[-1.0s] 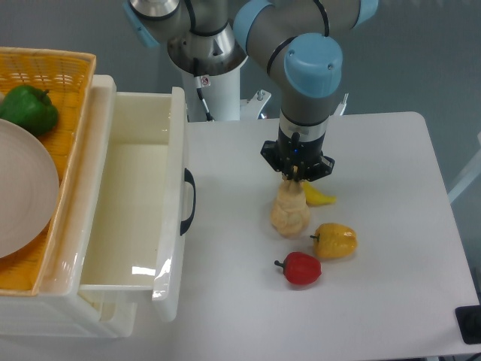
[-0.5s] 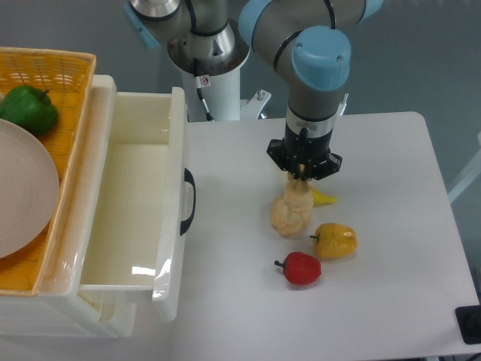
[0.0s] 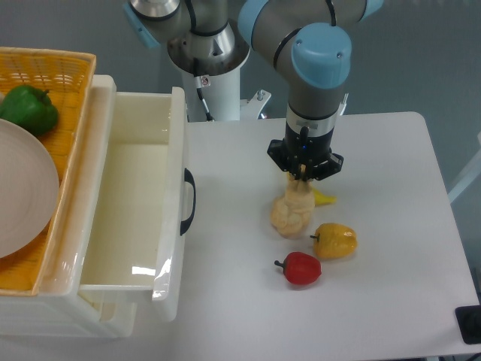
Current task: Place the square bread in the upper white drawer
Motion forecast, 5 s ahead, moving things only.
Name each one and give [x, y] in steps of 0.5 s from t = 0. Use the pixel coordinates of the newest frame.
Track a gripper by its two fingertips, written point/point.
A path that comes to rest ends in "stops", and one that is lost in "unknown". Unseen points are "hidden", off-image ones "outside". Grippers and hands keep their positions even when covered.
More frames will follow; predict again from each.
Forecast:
square bread: [300, 191] [302, 192] [301, 194] [299, 187] [286, 176] [238, 168] [192, 161] [170, 166] [160, 176] [157, 177] [153, 180]
gripper: [309, 185]/[301, 183] [309, 185]/[301, 183] [309, 186]/[301, 185] [306, 181]/[297, 180] [287, 169]/[277, 169] [240, 166]/[228, 167] [194, 156]/[176, 156] [178, 160]/[156, 159] [172, 173]/[149, 171] [172, 173]/[146, 171] [169, 173]/[140, 170]

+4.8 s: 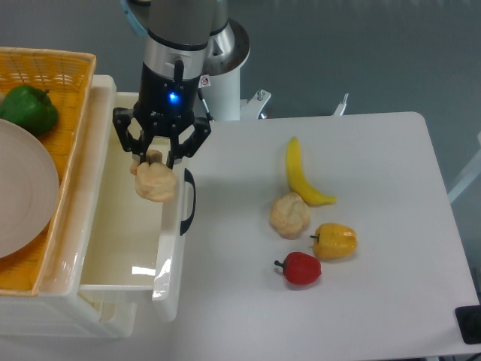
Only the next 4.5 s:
square bread: [154, 178] [150, 183] [147, 184] [146, 184] [145, 184] [143, 188] [124, 227] [113, 257] stops
gripper: [169, 173]/[141, 170] [168, 177]/[139, 174] [168, 179]/[137, 176] [167, 178]/[133, 175] [166, 179]/[133, 176] [168, 177]/[133, 173] [171, 176]/[134, 173] [176, 176]/[139, 173] [248, 174]/[214, 175] [291, 169]/[242, 174]

